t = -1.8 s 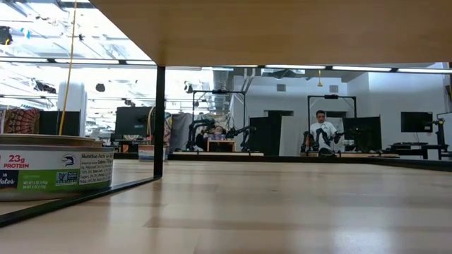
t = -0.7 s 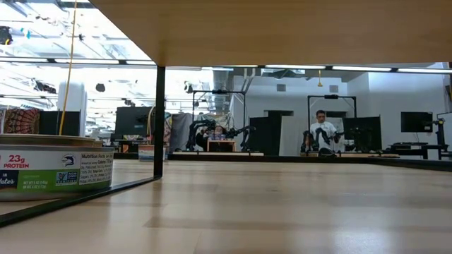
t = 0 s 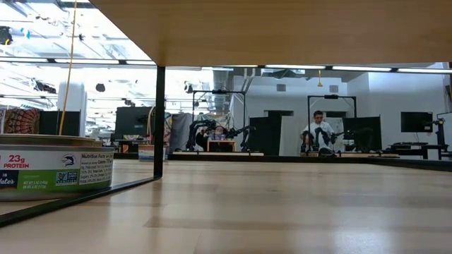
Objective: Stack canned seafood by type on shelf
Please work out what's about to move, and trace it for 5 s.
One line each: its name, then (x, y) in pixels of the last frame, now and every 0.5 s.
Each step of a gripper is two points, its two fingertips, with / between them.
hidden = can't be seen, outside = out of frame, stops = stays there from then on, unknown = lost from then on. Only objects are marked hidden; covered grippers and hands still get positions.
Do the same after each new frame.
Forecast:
robot's left gripper: outside outside outside outside outside outside outside outside (184, 29)/(191, 27) (152, 85)/(159, 88) (146, 120)/(151, 126)
robot's right gripper: outside outside outside outside outside outside outside outside (288, 39)/(288, 54) (260, 70)/(263, 79) (247, 64)/(250, 72)

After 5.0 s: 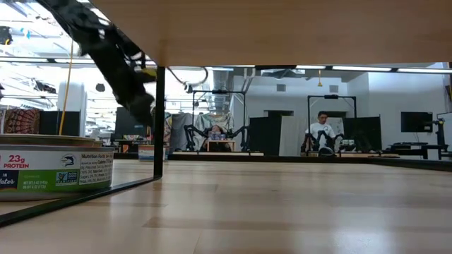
light blue and white seafood can: (153, 153) (155, 153) (158, 152) (168, 150) (177, 148) (186, 147) (195, 147) (204, 147) (204, 147) (204, 147) (200, 147)
robot's left gripper: (145, 118)/(151, 124) (150, 141)/(149, 150) (151, 148)/(151, 151) (146, 149)/(146, 149) (159, 115)/(159, 115) (189, 105)/(190, 105) (200, 126)/(198, 124) (195, 130)/(192, 130) (201, 112)/(199, 113) (216, 113)/(215, 114) (207, 129)/(205, 131)
robot's right gripper: (247, 65)/(250, 72) (242, 50)/(245, 58) (241, 49)/(244, 56) (241, 47)/(243, 56) (242, 48)/(243, 58) (249, 58)/(248, 68) (254, 65)/(252, 74) (252, 57)/(250, 68) (251, 55)/(250, 66) (253, 49)/(250, 61) (268, 17)/(263, 31)

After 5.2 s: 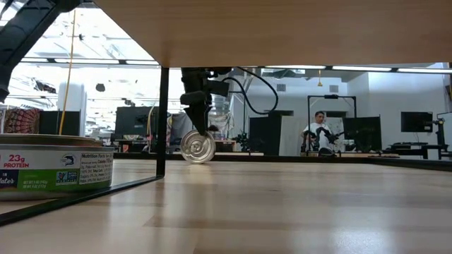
light blue and white seafood can: (198, 147) (191, 147) (179, 147) (168, 146) (156, 146) (188, 94) hidden hidden hidden hidden hidden
robot's left gripper: (201, 131)/(199, 133) (198, 132)/(194, 132) (185, 133)/(180, 132) (169, 136)/(158, 133) (157, 138)/(145, 139) (178, 97)/(173, 98) (226, 34)/(226, 28) (250, 3)/outside outside outside outside
robot's right gripper: (268, 20)/(262, 33) (267, 24)/(261, 37) (267, 25)/(261, 38) (268, 25)/(262, 38) (269, 23)/(262, 37) (286, 18)/(278, 35) outside/(264, 13) outside outside outside outside

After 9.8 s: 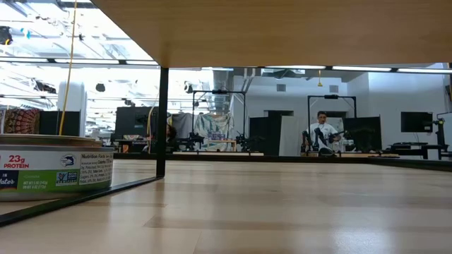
blue and pink seafood can: (71, 157) (71, 157) (71, 157) (71, 157) (148, 155) (152, 155) (156, 155) (156, 155) (155, 144) (169, 145) (175, 146)
robot's left gripper: outside (176, 12)/(180, 2) (106, 93)/(109, 92) (96, 124)/(94, 136) (157, 100)/(164, 118) (162, 109)/(164, 116) (150, 135)/(158, 134) (153, 146)/(156, 143) (142, 151)/(142, 151) (141, 144)/(141, 144) (166, 110)/(171, 109)
robot's right gripper: outside (308, 43)/(311, 57) (247, 66)/(250, 77) (246, 53)/(247, 65) (269, 7)/(266, 23) (267, 38)/(264, 51) (266, 39)/(262, 53) (265, 33)/(261, 48) (266, 35)/(262, 50) (266, 34)/(262, 50) (270, 40)/(265, 54)

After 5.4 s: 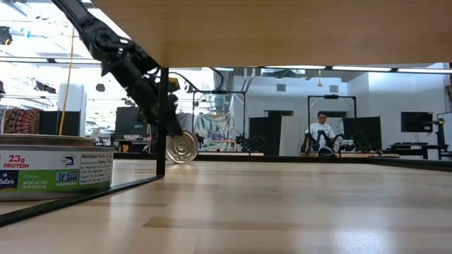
blue and pink seafood can: (181, 147) (194, 112) (201, 93) hidden hidden hidden hidden hidden hidden hidden hidden
robot's left gripper: (171, 132)/(179, 133) (175, 137)/(179, 138) (200, 52)/(200, 46) (219, 18)/(219, 12) (230, 27)/(231, 21) (218, 23)/(223, 15) (215, 2)/outside outside outside outside outside
robot's right gripper: (268, 39)/(263, 52) (267, 37)/(263, 51) (257, 38)/(253, 49) (243, 42)/(240, 55) (236, 19)/(234, 31) (249, 21)/(248, 31) outside outside outside outside outside

